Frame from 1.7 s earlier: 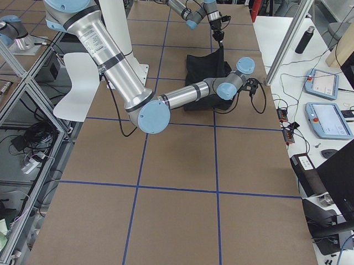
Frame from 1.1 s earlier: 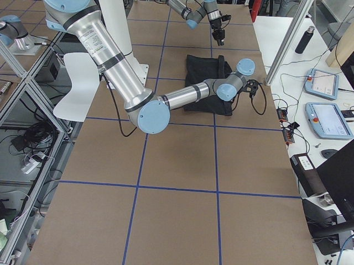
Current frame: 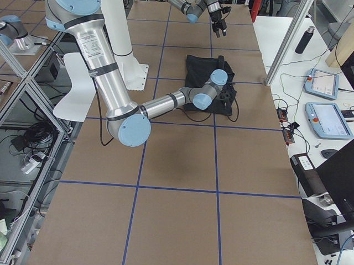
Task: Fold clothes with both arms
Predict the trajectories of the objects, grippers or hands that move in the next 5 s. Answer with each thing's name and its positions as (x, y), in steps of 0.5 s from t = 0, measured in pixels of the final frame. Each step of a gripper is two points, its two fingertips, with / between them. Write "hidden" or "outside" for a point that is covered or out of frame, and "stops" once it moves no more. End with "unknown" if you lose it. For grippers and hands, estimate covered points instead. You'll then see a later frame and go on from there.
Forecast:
black shirt: (209, 85) (209, 85) (209, 85) (209, 85) (209, 85) (205, 85) (193, 86) (182, 86) (179, 86) stops
robot's left gripper: (218, 38)/(224, 36) (217, 37)/(223, 35) (217, 37)/(222, 35) (216, 37)/(222, 35) (216, 36)/(221, 35) (215, 36)/(220, 34) (213, 34)/(218, 33) (211, 35)/(216, 33) (205, 41)/(209, 41) (191, 52)/(195, 53) (187, 55)/(191, 56)
robot's right gripper: (205, 98)/(202, 110) (190, 98)/(188, 110) (188, 100)/(186, 111) (188, 102)/(186, 112) (187, 105)/(186, 108) (181, 100)/(181, 101) (157, 87)/(157, 88) (142, 78)/(142, 79) (149, 72)/(147, 78) (168, 69)/(163, 82) (173, 70)/(168, 82)

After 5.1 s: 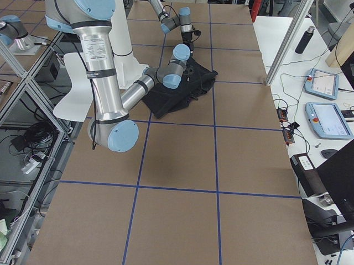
black shirt: (178, 87) (178, 87) (179, 87) (180, 86) (184, 84) (188, 82) (193, 81) (199, 81) stops
robot's left gripper: (187, 56)/(191, 57) (187, 57)/(191, 58) (187, 58)/(190, 59) (188, 59)/(190, 60) (188, 58)/(188, 58) (200, 54)/(200, 54) (219, 57)/(220, 57) (232, 62)/(232, 62) (236, 64)/(236, 64) (233, 59)/(238, 61) (222, 48)/(226, 51)
robot's right gripper: (173, 70)/(168, 82) (174, 70)/(170, 82) (175, 70)/(170, 82) (175, 70)/(171, 82) (176, 69)/(171, 82) (177, 68)/(173, 81) (179, 69)/(175, 81) (182, 69)/(177, 82) (183, 70)/(179, 83) (186, 71)/(182, 83) (182, 78)/(181, 89)

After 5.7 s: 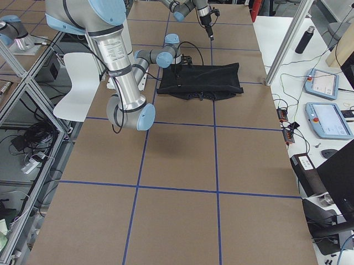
robot's right gripper: (177, 80)/(179, 88) (178, 83)/(180, 91) (177, 87)/(179, 94) (178, 88)/(180, 95) (179, 92)/(182, 99) (181, 99)/(183, 106) (182, 95)/(185, 103) (178, 89)/(182, 97) (176, 90)/(180, 98) (176, 93)/(179, 101) (176, 98)/(179, 105)

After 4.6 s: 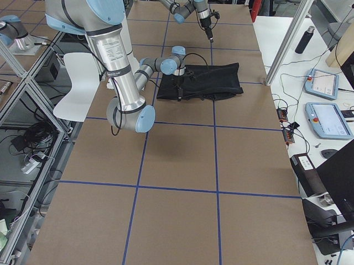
robot's left gripper: (209, 40)/(212, 43) (210, 40)/(212, 43) (210, 40)/(212, 43) (210, 40)/(212, 42) (210, 37)/(212, 39) (210, 35)/(212, 36) stops
robot's right gripper: (176, 94)/(179, 101) (176, 98)/(179, 105) (180, 101)/(183, 108) (187, 89)/(191, 97) (196, 86)/(199, 93) (201, 92)/(205, 98) (207, 97)/(212, 104) (215, 100)/(221, 107) (213, 92)/(219, 99) (204, 88)/(209, 96) (197, 91)/(202, 99)

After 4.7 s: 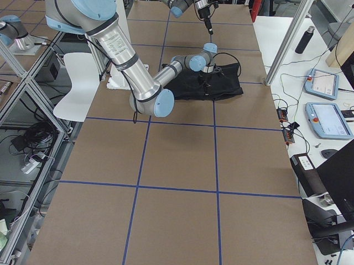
robot's right gripper: (200, 89)/(205, 97) (196, 92)/(202, 99) (196, 95)/(201, 102) (201, 100)/(206, 108) (208, 98)/(213, 107) (211, 87)/(216, 95) (211, 90)/(217, 97) (209, 92)/(215, 100) (213, 95)/(219, 103) (223, 100)/(230, 108) (226, 87)/(231, 96)

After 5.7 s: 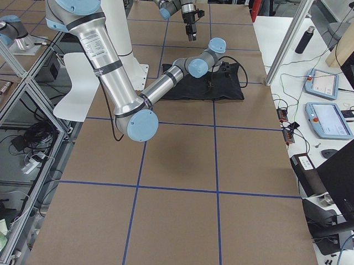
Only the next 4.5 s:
robot's left gripper: (191, 42)/(195, 41) (179, 49)/(183, 49) (173, 55)/(177, 55) (169, 58)/(173, 59) (166, 63)/(170, 64) (165, 65)/(168, 66) (164, 66)/(167, 67) (164, 67)/(167, 68) (166, 67)/(166, 67) (166, 64)/(166, 64)
robot's right gripper: (205, 82)/(207, 94) (190, 84)/(191, 97) (183, 89)/(184, 101) (178, 93)/(179, 106) (177, 91)/(177, 104) (176, 91)/(176, 103) (176, 90)/(177, 103) (176, 90)/(177, 103) (176, 90)/(176, 102) (171, 85)/(169, 97)

